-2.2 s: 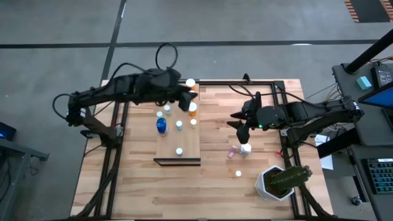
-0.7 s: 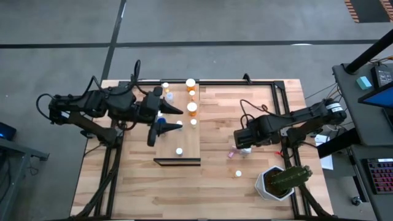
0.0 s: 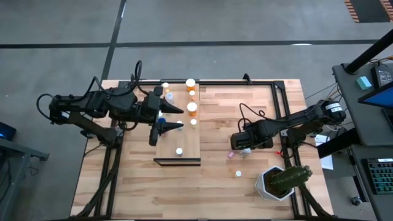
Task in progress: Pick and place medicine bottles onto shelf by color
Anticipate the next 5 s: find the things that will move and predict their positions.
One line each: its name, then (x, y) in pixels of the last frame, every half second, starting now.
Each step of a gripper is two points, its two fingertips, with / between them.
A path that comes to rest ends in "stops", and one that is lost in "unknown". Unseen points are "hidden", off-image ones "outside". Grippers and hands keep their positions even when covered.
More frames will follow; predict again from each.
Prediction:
large white medicine bottle: (245, 150) (245, 150) hidden hidden (193, 141) (193, 142) (193, 143) (194, 143) hidden (190, 141) (189, 141)
robot's right gripper: (241, 147)/(252, 147) (244, 148)/(250, 148) (244, 143)/(250, 140) (222, 143)/(225, 136) (200, 142)/(200, 134) (198, 143)/(197, 136) (197, 144)/(195, 134) (201, 143)/(200, 133) (204, 146)/(204, 146) (198, 136)/(198, 136) (198, 135)/(198, 135)

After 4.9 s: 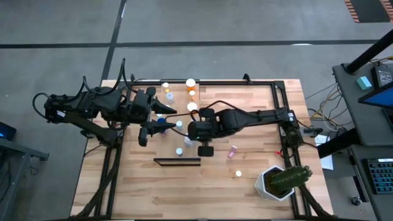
robot's left gripper: (177, 112)/(176, 124) (177, 112)/(176, 124) (177, 112)/(176, 124) (177, 113)/(176, 124) (187, 119)/(188, 127) (201, 119)/(201, 127) (199, 112)/(200, 121) (199, 112)/(200, 121) (193, 106)/(194, 116) (173, 93)/(173, 104) (165, 90)/(165, 102)
robot's right gripper: (198, 134)/(198, 134) (193, 135)/(193, 134) (191, 135)/(191, 134) (200, 131)/(200, 131) (215, 133)/(215, 132) (231, 142)/(231, 141) (238, 155)/(237, 146) (232, 149)/(237, 144) (229, 152)/(236, 151) stops

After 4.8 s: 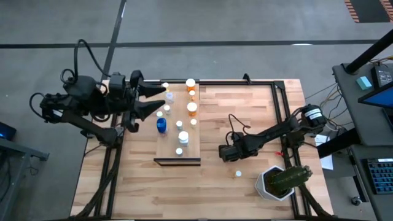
small pink medicine bottle: hidden hidden hidden (216, 115) (205, 123) (205, 123) (205, 123) (206, 121) (203, 122) (189, 129) (175, 136)
robot's left gripper: (166, 89)/(165, 100) (166, 92)/(165, 103) (170, 95)/(170, 107) (183, 100)/(183, 111) (201, 106)/(205, 123) (209, 107)/(213, 125) (209, 113)/(211, 130) (209, 114)/(211, 127) (209, 116)/(210, 122) (208, 116)/(209, 122) (184, 128)/(185, 133)
robot's right gripper: (230, 152)/(236, 152) (231, 153)/(234, 152) (223, 128)/(225, 126) (213, 118)/(215, 113) (203, 127)/(203, 122) (204, 130)/(204, 125) (204, 126)/(204, 121) (204, 125)/(204, 120) (204, 124)/(204, 119) (204, 127)/(204, 117) (206, 127)/(206, 115)

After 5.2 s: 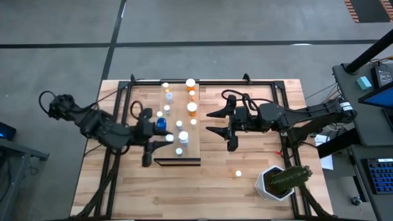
small pink medicine bottle: (170, 139) (167, 141) (165, 143) stops
robot's left gripper: (174, 135)/(174, 141) (169, 146)/(170, 151) (168, 143)/(168, 148) (165, 141)/(166, 145) (166, 142)/(166, 146) (166, 142)/(167, 147) (165, 139)/(166, 147) (163, 136)/(164, 144) (160, 128)/(161, 138) (156, 122)/(157, 132) (156, 122)/(157, 132)
robot's right gripper: (206, 127)/(206, 116) (206, 127)/(206, 116) (206, 127)/(206, 116) (206, 126)/(206, 116) (206, 125)/(206, 115) (206, 125)/(206, 115) (206, 125)/(206, 115) (207, 131)/(208, 126) (235, 160)/(242, 156) (236, 174)/(242, 169) (236, 175)/(243, 172)

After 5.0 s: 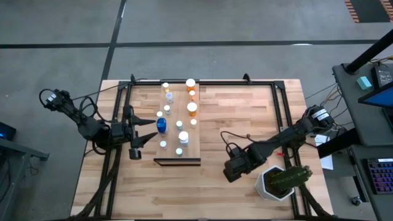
robot's right gripper: (236, 175)/(243, 172) (236, 177)/(240, 175) (231, 167)/(235, 164) (218, 152)/(222, 148) (236, 167)/(241, 162) (233, 176)/(241, 171) (234, 179)/(239, 177) (228, 168)/(232, 166) (208, 145)/(211, 142) (198, 136)/(201, 133) (199, 138)/(201, 135)

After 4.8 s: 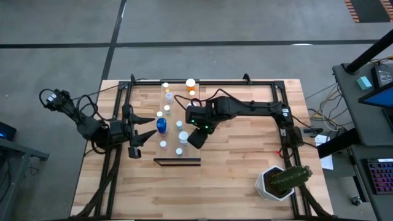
robot's left gripper: (155, 120)/(157, 130) (155, 120)/(157, 130) (155, 120)/(157, 130) (155, 120)/(157, 130) (160, 121)/(161, 131) (168, 114)/(169, 119) (159, 116)/(159, 117) (154, 105)/(154, 105) (142, 105)/(142, 105) (146, 110)/(146, 110) (148, 111)/(148, 111)
robot's right gripper: (199, 138)/(201, 134) (199, 140)/(201, 136) (194, 141)/(197, 136) (196, 135)/(198, 129) (209, 123)/(210, 118) (209, 117)/(209, 113) (220, 112)/(221, 108) (226, 105)/(227, 102) (238, 104)/(238, 101) (247, 108)/(247, 105) (260, 114)/(260, 111)

